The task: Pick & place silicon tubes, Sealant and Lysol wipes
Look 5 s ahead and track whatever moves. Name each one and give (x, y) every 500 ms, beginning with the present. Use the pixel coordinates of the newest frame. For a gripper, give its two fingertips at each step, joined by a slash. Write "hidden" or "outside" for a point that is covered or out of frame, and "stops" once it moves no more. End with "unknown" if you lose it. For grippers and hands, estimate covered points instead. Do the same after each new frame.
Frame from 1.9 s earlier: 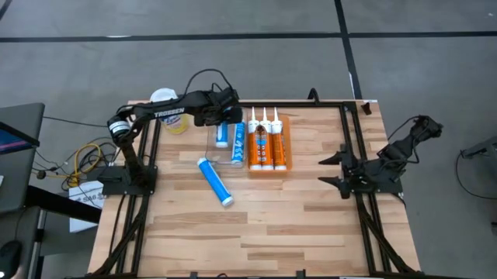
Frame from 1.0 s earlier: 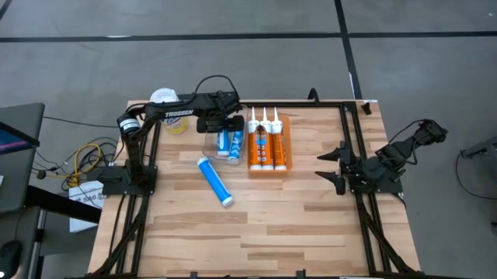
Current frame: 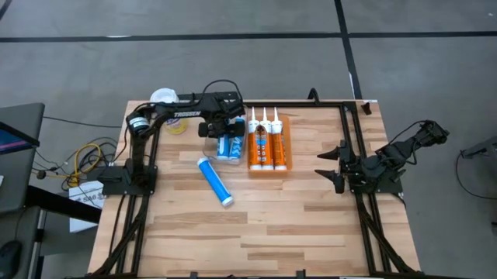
blue silicone tube: (215, 182) (215, 182) (215, 182) (215, 182) (215, 182) (215, 182) (215, 182) (215, 182) (215, 183) (199, 196) (208, 162)
robot's left gripper: (221, 137)/(230, 137) (223, 137)/(235, 137) (226, 134)/(238, 133) (212, 141)/(227, 140) (204, 178)/(218, 173) (209, 182)/(223, 176) (210, 184)/(223, 177) (210, 193)/(223, 187) (209, 193)/(218, 190) (197, 200)/(207, 197) (198, 177)/(210, 174)

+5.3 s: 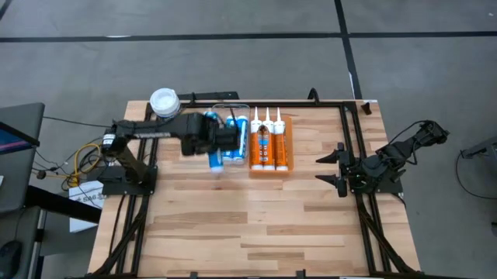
blue silicone tube: (213, 142) (217, 109) (224, 124) (223, 129) (222, 134) (221, 135) stops
robot's left gripper: (211, 147)/(222, 146) (213, 116)/(223, 116) (218, 127)/(227, 129) (218, 135)/(227, 136) (215, 137)/(225, 139) (216, 138)/(225, 140) (215, 137)/(224, 139) (215, 139)/(226, 142) (215, 139)/(226, 142) (215, 135)/(227, 138) (220, 137)/(231, 140)

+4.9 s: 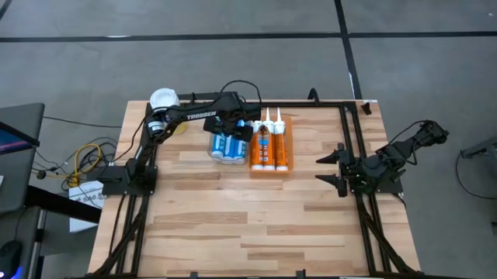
robot's left gripper: (220, 135)/(232, 138) (217, 141)/(223, 142) (217, 144)/(217, 144) (220, 153)/(220, 153) (219, 144)/(219, 144) (224, 141)/(224, 141) (212, 130)/(212, 130) (196, 137)/(196, 137) (194, 148)/(194, 148) (189, 154)/(189, 154) (184, 155)/(184, 155)
robot's right gripper: (315, 176)/(316, 162) (315, 176)/(316, 162) (315, 176)/(316, 162) (315, 176)/(316, 162) (315, 176)/(316, 162) (315, 176)/(316, 162) (319, 172)/(319, 158) (322, 176)/(320, 163) (325, 182)/(320, 168) (320, 188)/(313, 173) (326, 183)/(319, 169)

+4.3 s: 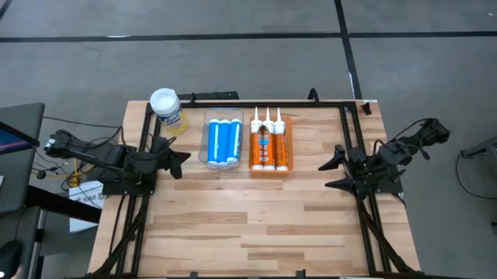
robot's left gripper: (191, 153)/(191, 153) (185, 153)/(185, 153) (184, 156)/(184, 156) (183, 154)/(183, 154) (190, 159)/(190, 159) stops
robot's right gripper: (325, 185)/(319, 170) (319, 187)/(313, 172) (335, 180)/(327, 166) (320, 184)/(314, 172) (323, 186)/(315, 173) (320, 188)/(313, 175) stops

